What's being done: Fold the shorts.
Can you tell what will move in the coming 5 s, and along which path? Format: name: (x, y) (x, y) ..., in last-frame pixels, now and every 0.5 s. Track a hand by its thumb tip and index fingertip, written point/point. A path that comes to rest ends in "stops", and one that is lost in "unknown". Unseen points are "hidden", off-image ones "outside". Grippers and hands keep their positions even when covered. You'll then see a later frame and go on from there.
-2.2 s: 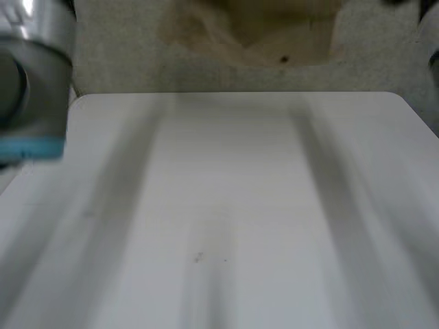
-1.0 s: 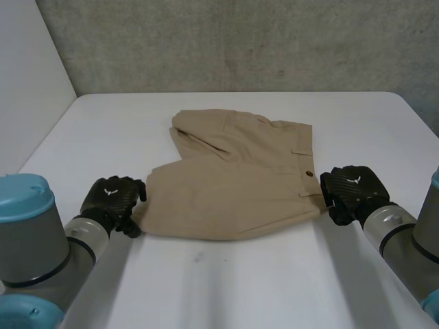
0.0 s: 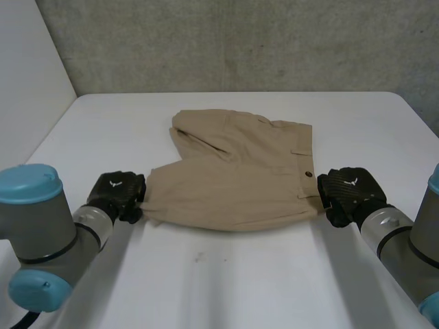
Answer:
tan shorts: (235, 174) (239, 180) (238, 179) (237, 175) (252, 197) (254, 186) (242, 103) (237, 110) (237, 195) (230, 231) (228, 232)
left robot hand: (139, 213)/(143, 199) (150, 214)/(154, 199) (147, 207)/(150, 194) (145, 203)/(148, 191) (143, 241)/(149, 225) (146, 180)/(153, 166) (134, 96)/(141, 82) (127, 145)/(136, 125) (130, 261)/(145, 234) (145, 230)/(171, 183) (167, 189)/(189, 156)
right robot hand: (330, 217)/(324, 204) (336, 211)/(330, 199) (330, 236)/(317, 204) (324, 221)/(317, 202) (375, 208)/(368, 196) (383, 163)/(375, 151) (372, 95)/(365, 81) (371, 135)/(356, 113) (368, 244)/(339, 216) (363, 271)/(329, 237) (359, 265)/(327, 231)

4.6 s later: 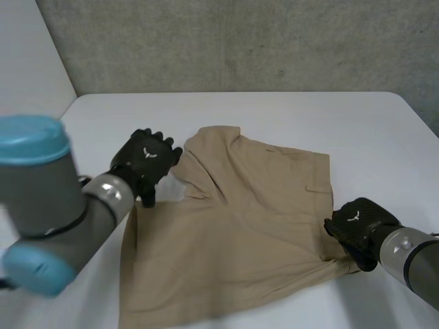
tan shorts: (228, 232) (228, 232) (228, 232) (228, 232) (228, 232) (228, 232) (228, 232) (227, 231) (224, 223) (224, 219) (224, 219)
left robot hand: (149, 205)/(179, 151) (171, 185)/(191, 158) (149, 184)/(165, 164) (160, 182)/(180, 151) (161, 181)/(181, 150) (160, 181)/(178, 151) (158, 180)/(176, 152) (152, 177)/(166, 157) (135, 188)/(151, 158) (143, 285)/(158, 234) (143, 307)/(162, 269)
right robot hand: (362, 266)/(329, 231) (359, 265)/(327, 231) (359, 263)/(327, 228) (359, 265)/(327, 229) (359, 266)/(327, 230) (359, 266)/(327, 230) (359, 266)/(327, 230) (359, 264)/(328, 228) (357, 264)/(328, 229) (348, 232)/(340, 217) (348, 232)/(340, 216)

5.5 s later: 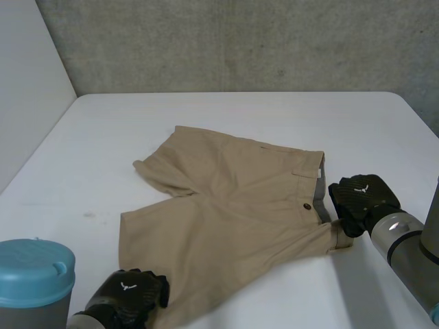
tan shorts: (224, 219) (230, 208) (239, 172) (242, 158) (243, 162) (244, 162) (261, 166) (282, 172) (268, 177) (253, 181) (241, 185)
left robot hand: (143, 328)/(165, 304) (143, 256)/(153, 234) (159, 149)/(168, 126) (176, 117)/(185, 82) (168, 120)/(179, 65) (158, 179)/(170, 118) (151, 217)/(162, 154) (148, 213)/(157, 148) (170, 210)/(176, 151) (192, 207)/(196, 154) (209, 204)/(211, 156)
right robot hand: (348, 232)/(340, 216) (351, 226)/(342, 211) (346, 172)/(340, 155) (327, 141)/(318, 115) (326, 134)/(316, 84) (320, 178)/(311, 128) (348, 194)/(337, 160) (388, 173)/(374, 147) (345, 183)/(332, 150) (302, 192)/(290, 153) (268, 200)/(256, 156)

